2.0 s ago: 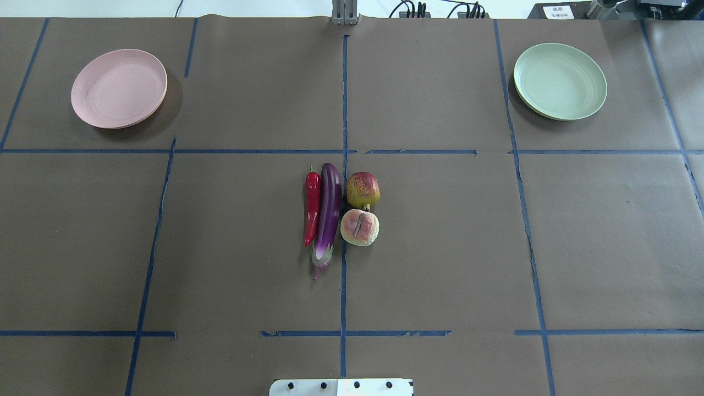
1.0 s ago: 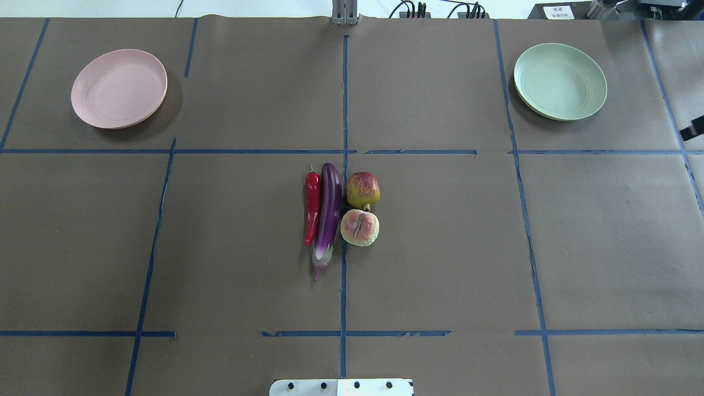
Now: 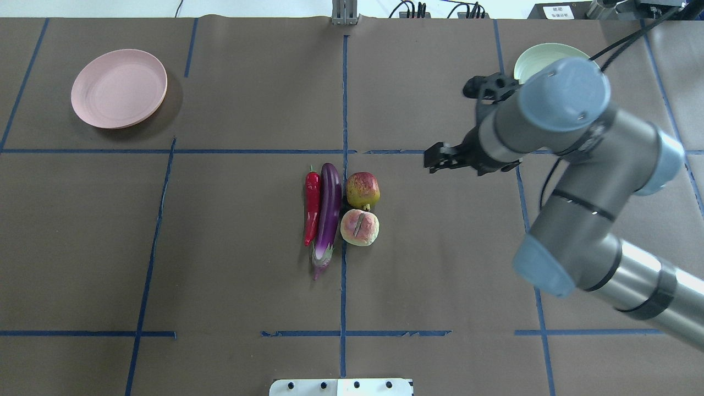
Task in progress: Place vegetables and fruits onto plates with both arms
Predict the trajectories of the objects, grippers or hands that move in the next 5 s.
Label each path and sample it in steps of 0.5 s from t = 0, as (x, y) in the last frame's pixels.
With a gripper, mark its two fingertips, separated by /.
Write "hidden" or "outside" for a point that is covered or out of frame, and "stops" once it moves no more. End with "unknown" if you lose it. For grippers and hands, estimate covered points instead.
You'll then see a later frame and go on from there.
pale pink peach: (360, 228) (360, 228) (360, 228) (360, 228) hidden (455, 126) (505, 91) (569, 76) (575, 85) (577, 91) (577, 91)
robot's right gripper: (414, 178)/(458, 180) (350, 206)/(393, 210) (338, 210)/(380, 213) (342, 222)/(381, 223) (345, 211)/(380, 212) (420, 134)/(459, 128) (511, 72)/(545, 63) (552, 77)/(582, 68) (563, 88)/(592, 80) (557, 84)/(593, 77) (582, 62)/(618, 60)

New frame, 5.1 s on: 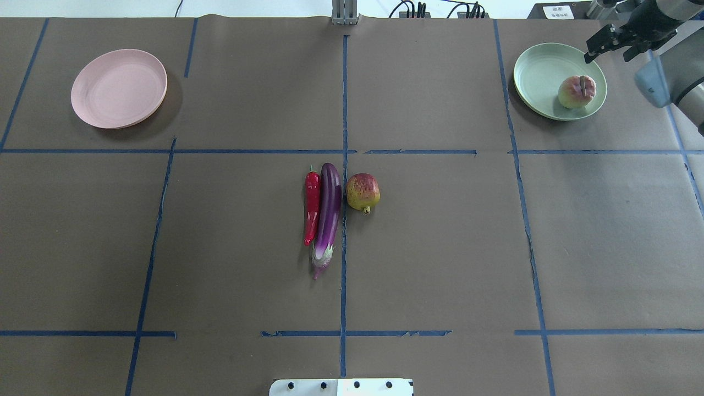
purple eggplant: (328, 219) (328, 219) (328, 219) (328, 219) (328, 219) (328, 219) (333, 220) (282, 169) (218, 106) (152, 84) (99, 73)
robot's left gripper: outside (38, 109)/(79, 115) (199, 167)/(242, 170) (281, 197)/(323, 198) (310, 212)/(349, 213) (317, 223)/(350, 225) (327, 223)/(344, 224) (304, 181)/(320, 180) (219, 112)/(233, 110) (112, 66)/(125, 67) (92, 80)/(105, 83)
robot's right gripper: (588, 61)/(625, 59) (655, 69)/(692, 66) (702, 93)/outside outside outside outside outside outside outside (702, 98)/outside (691, 95)/outside

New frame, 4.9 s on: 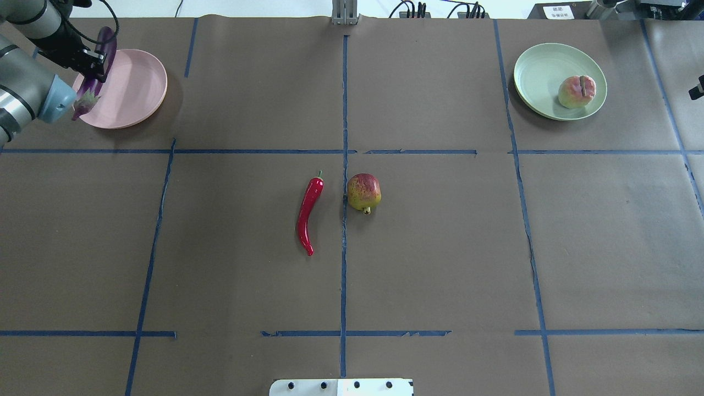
purple eggplant: (96, 72) (114, 80) stops
red-green pomegranate: (364, 192) (364, 192) (364, 192) (364, 192) (364, 192) (364, 192) (365, 170) (366, 147) (450, 70) (534, 46) (539, 71)
robot's left gripper: (92, 77)/(104, 79) (89, 84)/(115, 90) (72, 81)/(107, 87) (73, 80)/(108, 84) (75, 79)/(111, 83) (76, 80)/(112, 85) (76, 80)/(112, 85) (86, 78)/(121, 83) (135, 83)/(171, 83) (151, 86)/(187, 85) (157, 94)/(193, 93)
robot's right gripper: (692, 96)/outside (657, 92)/(696, 91) (533, 105)/(571, 108) (403, 146)/(445, 147) (354, 172)/(397, 170) (346, 189)/(387, 185) (348, 193)/(385, 189) (344, 161)/(375, 159) (428, 71)/(460, 67) (521, 51)/(549, 44) (529, 76)/(555, 69)

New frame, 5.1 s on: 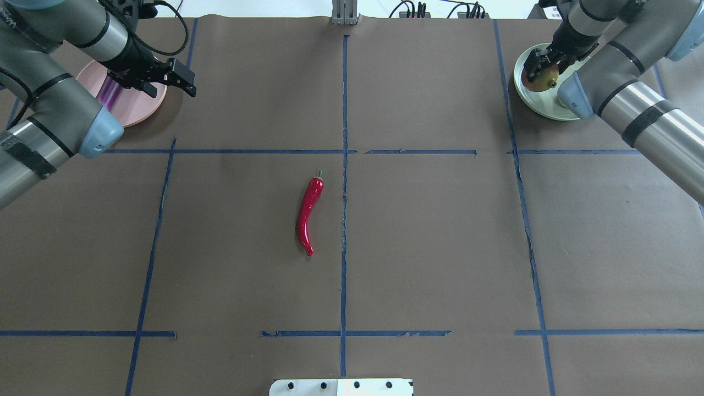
red chili pepper: (308, 213) (308, 213) (308, 213) (308, 213) (308, 213) (308, 213) (312, 210) (277, 183) (183, 112) (148, 103) (128, 99)
robot's left gripper: (158, 95)/(194, 94) (159, 97)/(196, 96) (183, 94)/(222, 92) (242, 120)/(281, 119) (285, 164)/(322, 166) (298, 190)/(329, 192) (305, 191)/(317, 193) (257, 144)/(270, 144) (160, 84)/(172, 87) (131, 85)/(142, 88) (107, 71)/(141, 78)
robot's right gripper: (530, 79)/(556, 72) (532, 79)/(567, 69) (565, 48)/(603, 43) (662, 75)/(700, 71) outside outside outside outside outside stops

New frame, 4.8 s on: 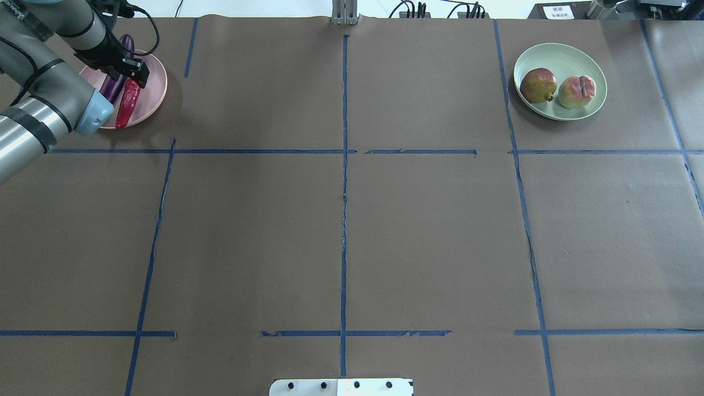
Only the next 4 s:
robot's left gripper: (120, 80)/(142, 85) (80, 64)/(116, 69) outside/(19, 60) outside outside outside outside stops

